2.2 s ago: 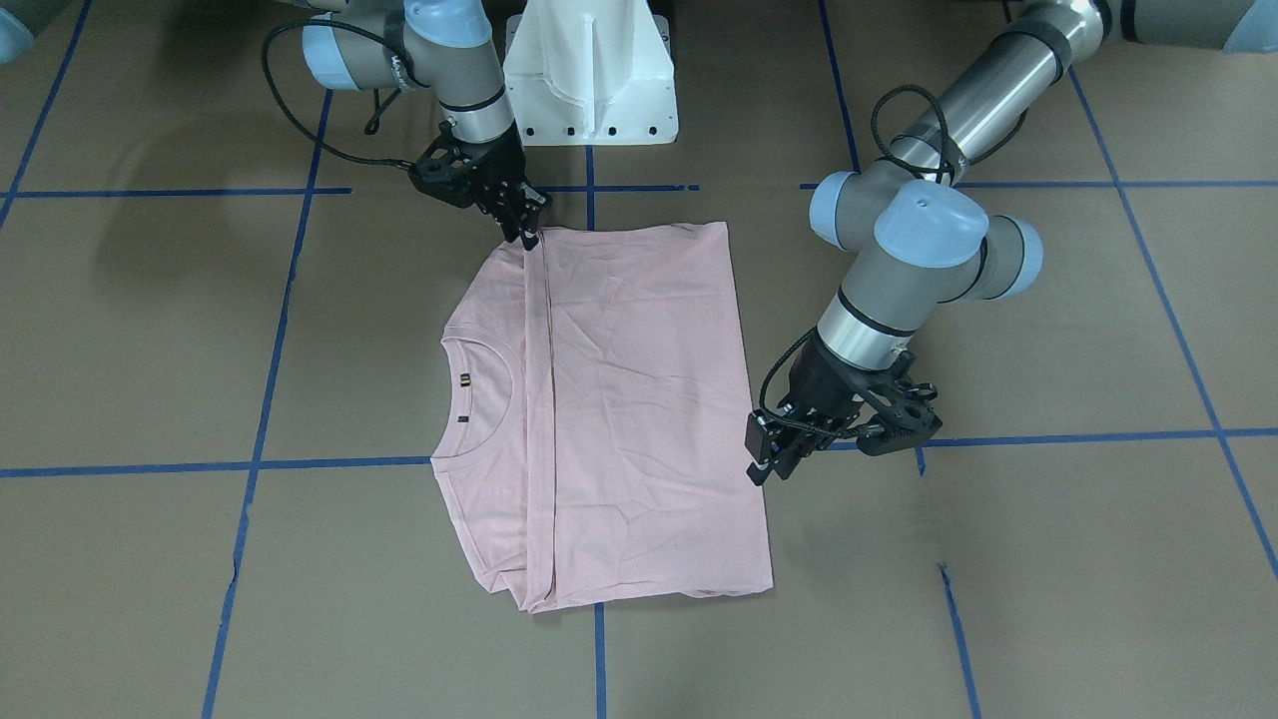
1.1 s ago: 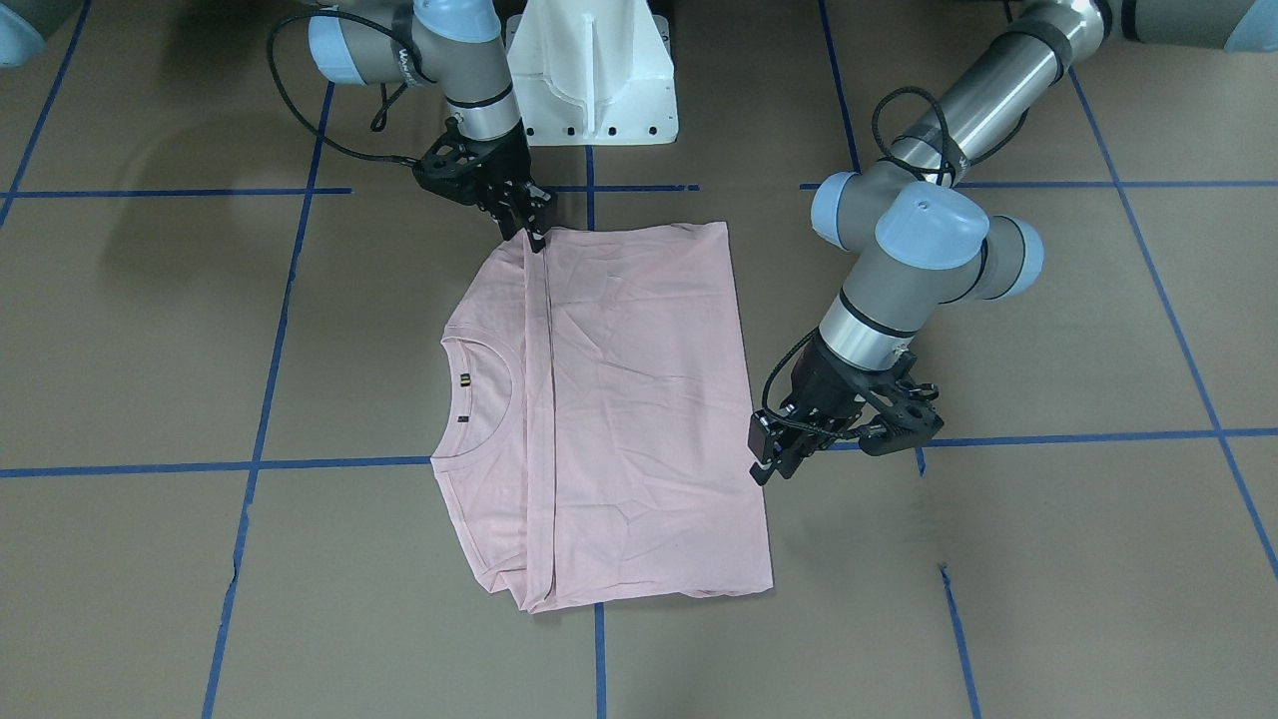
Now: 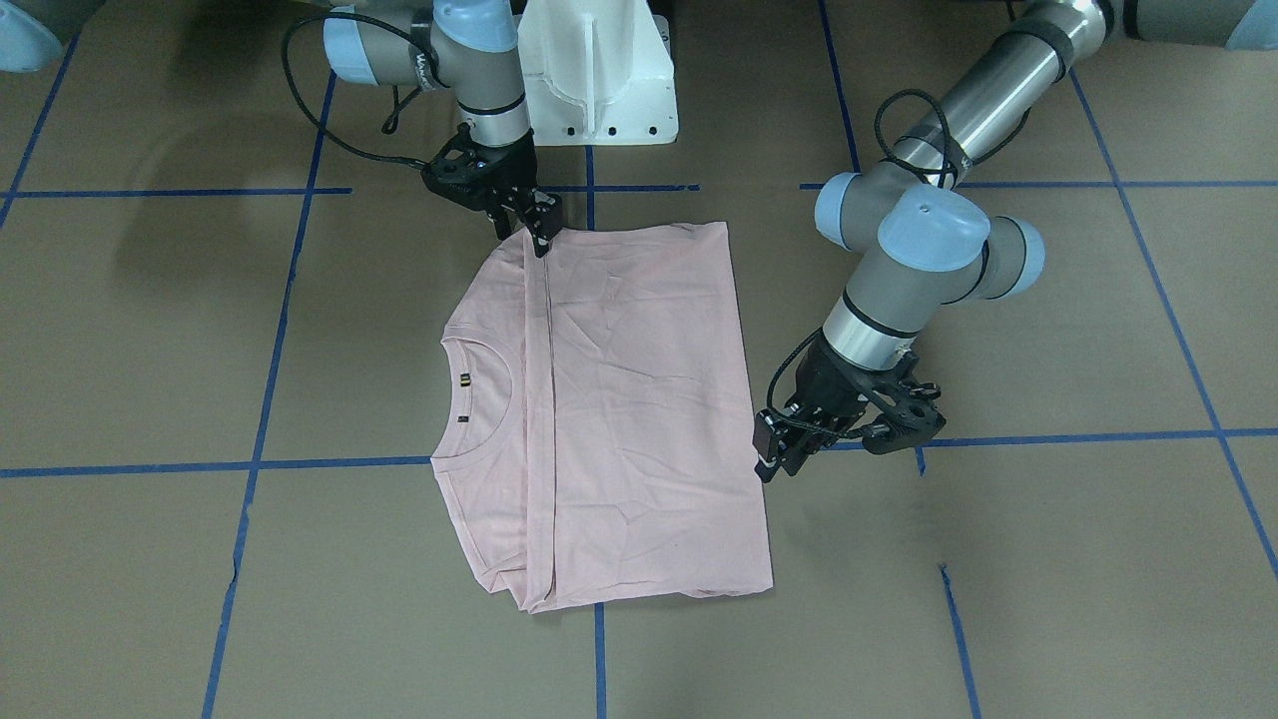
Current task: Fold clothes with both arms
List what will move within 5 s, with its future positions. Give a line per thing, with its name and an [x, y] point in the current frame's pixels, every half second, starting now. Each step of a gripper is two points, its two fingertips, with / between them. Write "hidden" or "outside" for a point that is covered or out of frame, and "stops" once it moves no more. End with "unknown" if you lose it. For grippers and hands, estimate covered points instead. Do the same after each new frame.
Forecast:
pink t-shirt: [609, 417] [609, 417] [609, 417] [609, 417] [609, 415] [609, 413] [609, 413] [609, 413] [609, 413] [609, 413] [597, 376]
robot's left gripper: [783, 476]/[759, 482] [783, 476]/[759, 482] [783, 475]/[759, 481] [775, 464]/[751, 470] [759, 339]/[737, 345] [741, 247]/[719, 255] [728, 231]/[707, 240] [729, 233]/[708, 243] [731, 233]/[710, 243] [728, 235]/[712, 242] [715, 232]/[714, 232]
robot's right gripper: [542, 258]/[506, 243] [540, 259]/[511, 246] [527, 254]/[526, 253] [527, 245]/[526, 245] [525, 236]/[524, 235] stops

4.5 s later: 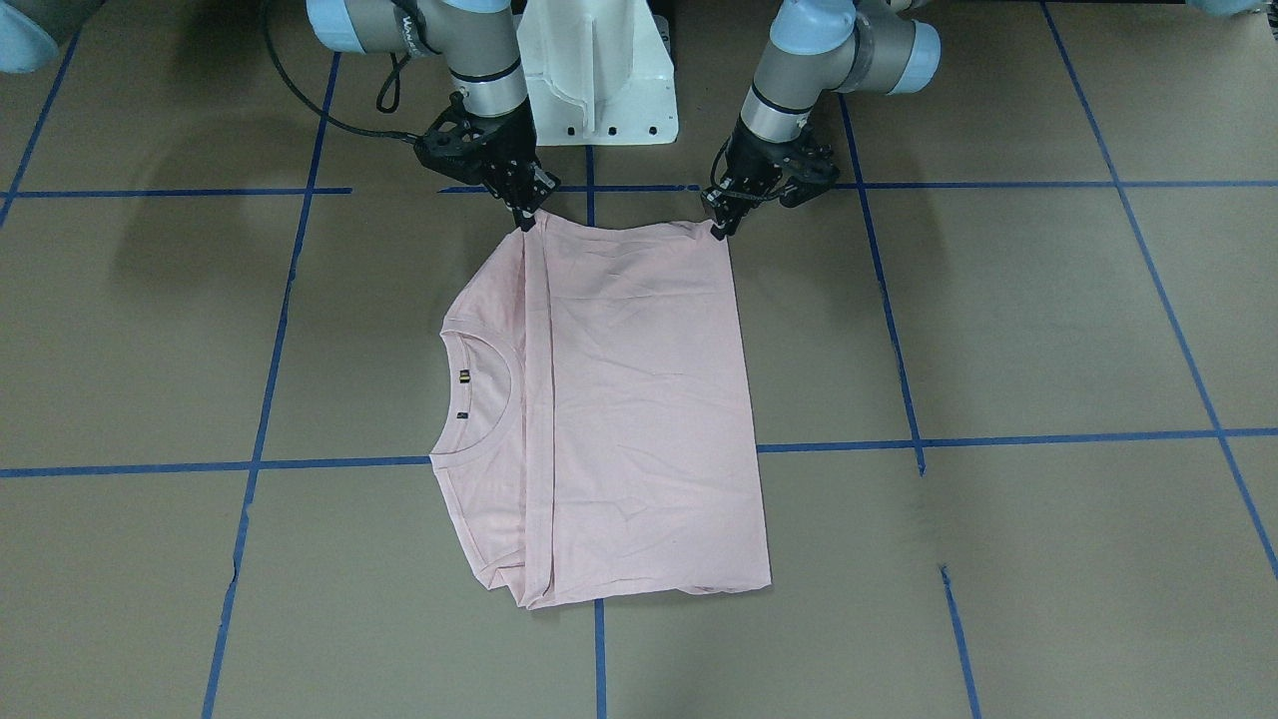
pink t-shirt: [609, 413] [597, 376] [585, 338] [581, 355] [579, 383] [577, 402] stops
robot's left gripper: [728, 235]/[712, 242] [715, 232]/[714, 232] [700, 174]/[700, 174] [696, 255]/[696, 255] [727, 357]/[727, 357] [718, 404]/[718, 404] [789, 499]/[769, 505] [848, 497]/[779, 505] [1096, 514]/[1009, 497] outside outside
robot's right gripper: [528, 232]/[527, 231] [528, 232]/[527, 231] [510, 175]/[509, 175] [500, 213]/[499, 212] [499, 335]/[498, 334] [503, 386]/[501, 385] [480, 539]/[461, 529] [390, 581]/[322, 553] [126, 585]/[41, 576] outside outside

